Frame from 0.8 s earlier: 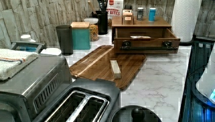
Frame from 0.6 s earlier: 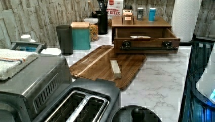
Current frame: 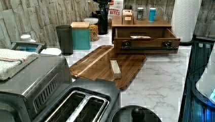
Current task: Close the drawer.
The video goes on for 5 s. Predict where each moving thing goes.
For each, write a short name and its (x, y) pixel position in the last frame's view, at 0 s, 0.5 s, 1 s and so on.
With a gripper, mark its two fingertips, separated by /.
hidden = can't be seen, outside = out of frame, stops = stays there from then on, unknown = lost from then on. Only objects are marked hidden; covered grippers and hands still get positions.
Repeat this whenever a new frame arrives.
wooden drawer with black handle: (145, 40) (145, 40) (145, 40) (145, 40) (145, 40) (145, 40) (145, 40) (145, 40) (143, 38) (142, 35) (140, 33)
black robot gripper: (104, 20)/(103, 18) (105, 33)/(105, 31) (110, 44)/(110, 42) (115, 54)/(115, 53) (126, 59)/(126, 57) (143, 59)/(143, 58) (148, 58)/(147, 56) (149, 57)/(148, 55) (147, 52)/(146, 51) (143, 47)/(142, 45) (136, 43)/(136, 42)

